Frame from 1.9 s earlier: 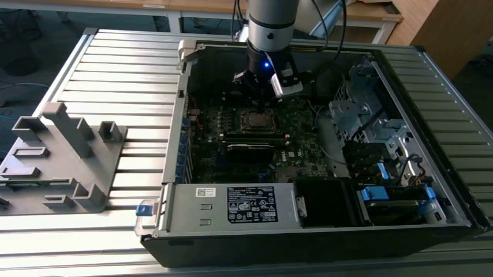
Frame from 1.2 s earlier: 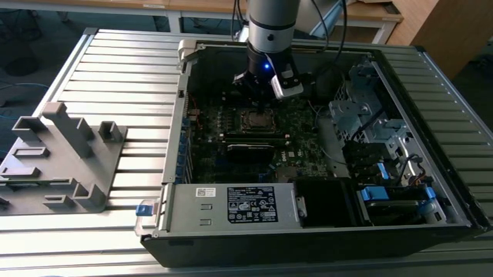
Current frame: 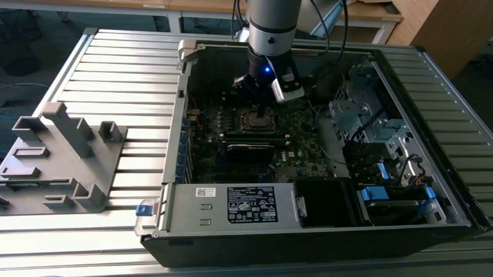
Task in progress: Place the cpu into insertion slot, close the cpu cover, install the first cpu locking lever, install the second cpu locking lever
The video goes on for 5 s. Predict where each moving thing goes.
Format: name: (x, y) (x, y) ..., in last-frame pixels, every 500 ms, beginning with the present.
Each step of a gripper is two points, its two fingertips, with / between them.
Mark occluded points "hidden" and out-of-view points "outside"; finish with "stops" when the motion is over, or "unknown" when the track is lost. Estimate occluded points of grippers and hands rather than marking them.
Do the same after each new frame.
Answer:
gripper: (261, 117)/(260, 117) (261, 116)/(261, 116) (261, 115)/(261, 115) (261, 117)/(261, 117) (261, 119)/(261, 119) (261, 121)/(261, 121) (262, 123)/(261, 123) (261, 124)/(261, 124) (260, 124)/(260, 124) (257, 124)/(257, 124) (254, 125)/(254, 125)

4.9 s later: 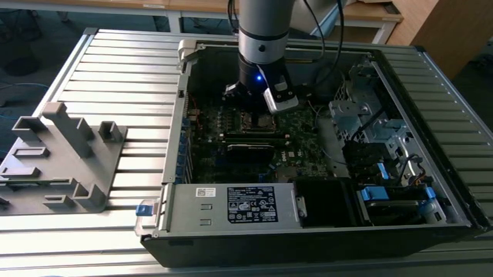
gripper: (255, 125)/(255, 125) (252, 125)/(252, 125) (251, 127)/(250, 127) (251, 127)/(250, 127) (251, 127)/(250, 127) (250, 128)/(250, 128) (250, 128)/(250, 128) (250, 129)/(250, 129) (249, 130)/(249, 130) stops

